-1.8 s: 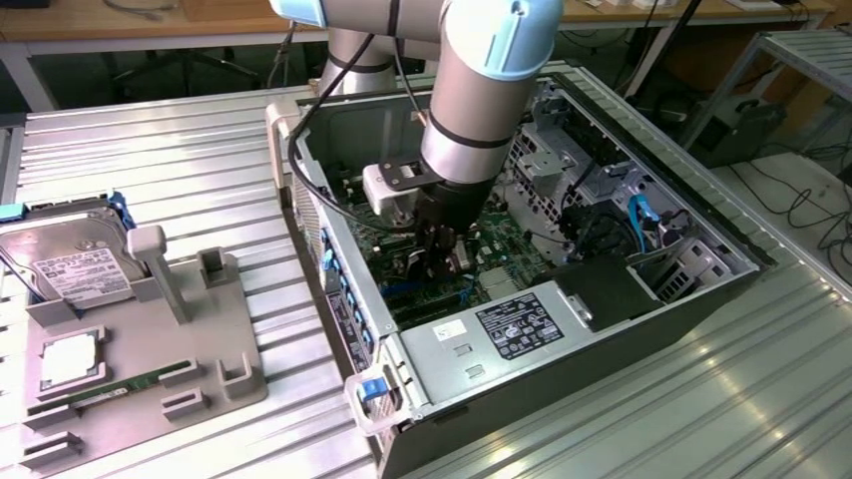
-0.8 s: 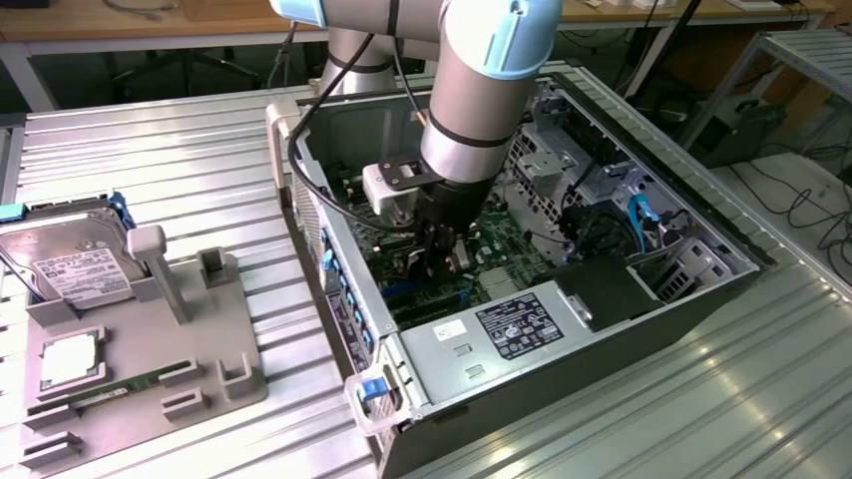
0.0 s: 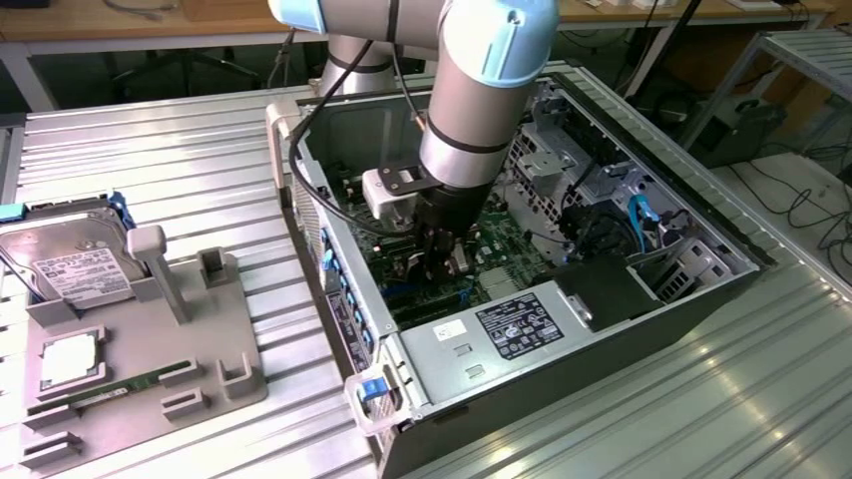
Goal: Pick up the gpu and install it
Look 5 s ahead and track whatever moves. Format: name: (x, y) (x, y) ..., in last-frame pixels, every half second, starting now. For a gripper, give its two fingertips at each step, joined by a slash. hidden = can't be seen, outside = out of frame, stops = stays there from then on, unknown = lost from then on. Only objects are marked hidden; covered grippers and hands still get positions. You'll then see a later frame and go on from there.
gripper: (422, 269)/(428, 280) (422, 269)/(428, 281) (421, 272)/(427, 283) (421, 273)/(427, 285) (421, 272)/(427, 285) (421, 269)/(429, 285) (424, 257)/(433, 273) (429, 242)/(438, 259) (431, 234)/(440, 251) (435, 241)/(436, 244) (435, 242)/(436, 243)

